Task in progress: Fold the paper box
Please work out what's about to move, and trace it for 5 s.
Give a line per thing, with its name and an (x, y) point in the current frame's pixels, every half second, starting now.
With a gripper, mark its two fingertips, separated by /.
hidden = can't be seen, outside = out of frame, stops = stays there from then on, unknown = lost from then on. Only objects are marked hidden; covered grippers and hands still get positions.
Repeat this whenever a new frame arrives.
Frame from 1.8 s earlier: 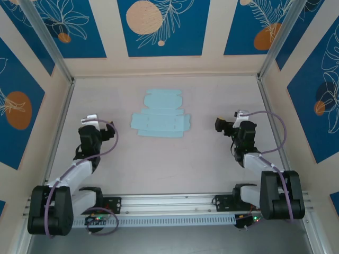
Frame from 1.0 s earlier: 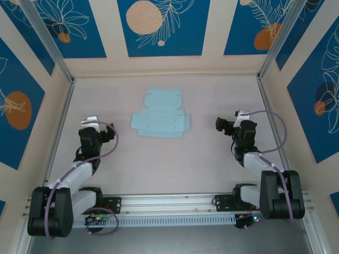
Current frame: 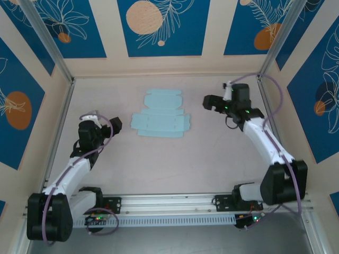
light blue paper box blank: (161, 115) (161, 115) (161, 115) (161, 108) (162, 96) (164, 89) (173, 99) (181, 110) (184, 114) (185, 114) (186, 113)
robot's left gripper: (102, 125)/(117, 119) (121, 128)/(135, 122) (128, 127)/(139, 123) (134, 125)/(139, 123) (138, 110)/(138, 110) (140, 88)/(140, 88) (144, 87)/(144, 87) (148, 97)/(148, 97) (150, 102)/(150, 102) (151, 102)/(151, 102) (143, 92)/(148, 113)
robot's right gripper: (206, 101)/(222, 103) (180, 115)/(194, 116) (183, 118)/(193, 121) (183, 123)/(189, 126) (180, 131)/(185, 133) (178, 113)/(190, 113) (174, 101)/(183, 88) (162, 101)/(166, 86) (156, 102)/(157, 96) (158, 101)/(158, 101) (166, 97)/(166, 96)

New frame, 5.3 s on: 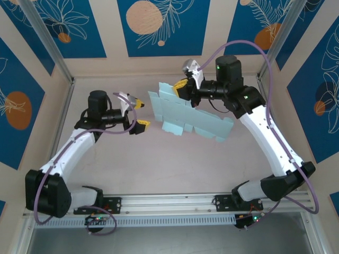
light blue paper box blank: (187, 112) (182, 114) (177, 118) (172, 125) (166, 133) (163, 132) (164, 141) (170, 129) (172, 124) (170, 124) (171, 120)
robot's left gripper: (144, 105)/(150, 122) (150, 102)/(151, 115) (152, 107)/(152, 107) (158, 101)/(158, 101) (164, 115)/(164, 115) (164, 109)/(164, 109) (170, 118)/(170, 118) (171, 108)/(171, 108) (175, 102)/(175, 102) stops
robot's right gripper: (173, 88)/(174, 88) (171, 88)/(171, 88) (172, 88)/(172, 88) (180, 102)/(188, 98) (186, 111)/(193, 102) (201, 99)/(209, 98) (202, 106)/(209, 109) (198, 102)/(204, 106) (190, 102)/(194, 108) (185, 102)/(189, 109) (183, 102)/(186, 108)

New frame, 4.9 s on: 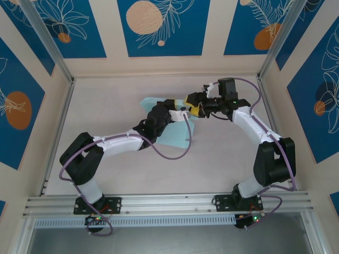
light blue paper box blank: (171, 120) (171, 121) (170, 121) (166, 123) (160, 128) (158, 129) (158, 129) (158, 129) (157, 130) stops
robot's left gripper: (175, 101)/(175, 101) (175, 101)/(175, 102) (167, 95)/(175, 115) (151, 101)/(159, 117) (155, 102)/(160, 115) (155, 109)/(159, 122) (156, 110)/(160, 120) (156, 111)/(159, 124) (157, 114)/(159, 125) (158, 114)/(160, 123) (159, 117)/(160, 123)
robot's right gripper: (184, 102)/(187, 109) (180, 106)/(180, 106) (182, 105)/(182, 106) (177, 110)/(177, 110) (173, 115)/(173, 115) (171, 115)/(171, 116) (172, 116)/(172, 116) (172, 116)/(172, 116) (173, 118)/(173, 119) (172, 118)/(173, 119) (173, 118)/(177, 122)

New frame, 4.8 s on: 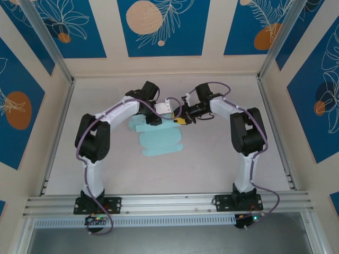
light blue paper box blank: (158, 132) (157, 134) (159, 130) (159, 130) (159, 130) (161, 132) (163, 130) stops
robot's right gripper: (171, 119)/(174, 121) (177, 112)/(182, 115) (174, 109)/(177, 112) (169, 107)/(175, 110) (166, 108)/(170, 112) (166, 110)/(169, 113) (184, 110)/(187, 114) (188, 121)/(191, 124) (183, 118)/(187, 121) (181, 120)/(186, 123) (179, 117)/(182, 119)

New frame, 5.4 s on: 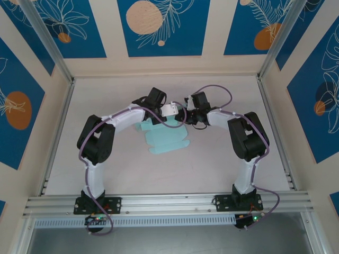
robot's right gripper: (175, 118)/(177, 119) (174, 120)/(174, 120) (177, 119)/(178, 119) (198, 106)/(200, 107) (192, 94)/(194, 96) (181, 103)/(183, 105) (183, 108)/(185, 110) (180, 113)/(182, 116) (183, 115)/(185, 116) (187, 124)/(190, 126) (184, 122)/(190, 124)

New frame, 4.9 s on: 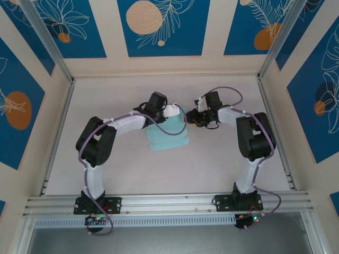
robot's right gripper: (184, 120)/(188, 122) (186, 117)/(192, 118) (191, 109)/(194, 111) (183, 114)/(185, 116) (177, 113)/(180, 115) (181, 117)/(185, 121) (190, 120)/(195, 123) (185, 122)/(193, 122) (187, 123)/(189, 123) (188, 121)/(188, 121) (186, 120)/(186, 120)

